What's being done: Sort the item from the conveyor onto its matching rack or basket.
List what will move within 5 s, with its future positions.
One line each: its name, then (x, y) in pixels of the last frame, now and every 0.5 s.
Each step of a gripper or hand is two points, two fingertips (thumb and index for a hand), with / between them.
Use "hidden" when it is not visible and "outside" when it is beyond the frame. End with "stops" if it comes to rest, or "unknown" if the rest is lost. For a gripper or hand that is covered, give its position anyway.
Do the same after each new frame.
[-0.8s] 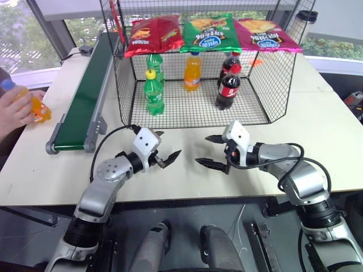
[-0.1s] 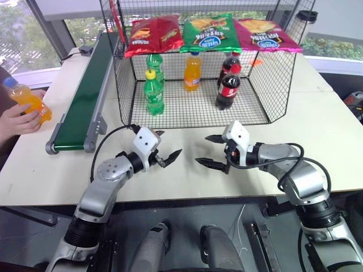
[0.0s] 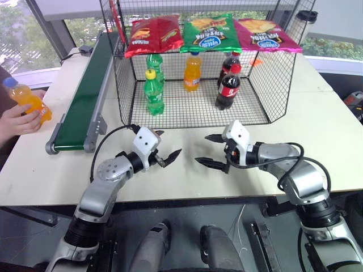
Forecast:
orange soda bottle with blue cap: (30, 102) (29, 100) (65, 38) (102, 24) (98, 32) (92, 44) (86, 57) (77, 74) (66, 96) (60, 113) (105, 107)
left gripper: (165, 131)/(182, 149) (164, 132)/(182, 149) (164, 132)/(181, 149) (164, 131)/(181, 148) (151, 125)/(171, 141) (93, 121)/(118, 128) (56, 120)/(84, 120) (54, 121)/(82, 120) (56, 120)/(84, 119) (61, 118)/(87, 119) (109, 111)/(133, 119)
right gripper: (204, 137)/(195, 158) (204, 137)/(195, 158) (204, 137)/(195, 158) (204, 137)/(195, 158) (200, 133)/(191, 155) (194, 126)/(185, 150) (191, 122)/(182, 147) stops
human hand on the left: (17, 103)/(32, 105) (19, 101)/(33, 102) (57, 37)/(72, 37) (96, 20)/(108, 19) (7, 69)/(12, 71) outside outside outside outside outside outside
human hand on the right: (41, 97)/(47, 92) (41, 97)/(47, 92) (38, 100)/(46, 92) (36, 102)/(47, 91) (29, 109)/(40, 102) outside outside outside outside outside outside

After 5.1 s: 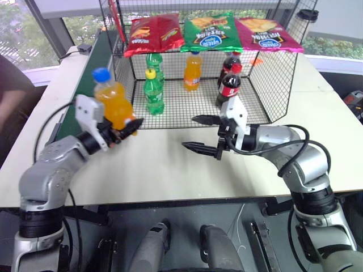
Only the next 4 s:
orange soda bottle with blue cap: (116, 105) (181, 128) (187, 129) (191, 130) (192, 112) (192, 101) (190, 95) stops
left gripper: (121, 110)/(144, 118) (185, 131)/(198, 148) (189, 132)/(203, 150) (192, 130)/(208, 149) (170, 126)/(186, 144) (155, 124)/(177, 135) (146, 122)/(173, 127) (149, 122)/(174, 129) (158, 125)/(179, 138)
right gripper: (191, 118)/(181, 143) (192, 109)/(179, 134) (193, 111)/(179, 133) (195, 113)/(180, 132) (197, 96)/(181, 110) (198, 87)/(182, 97) (199, 80)/(182, 86) (204, 82)/(184, 91) (215, 101)/(199, 115)

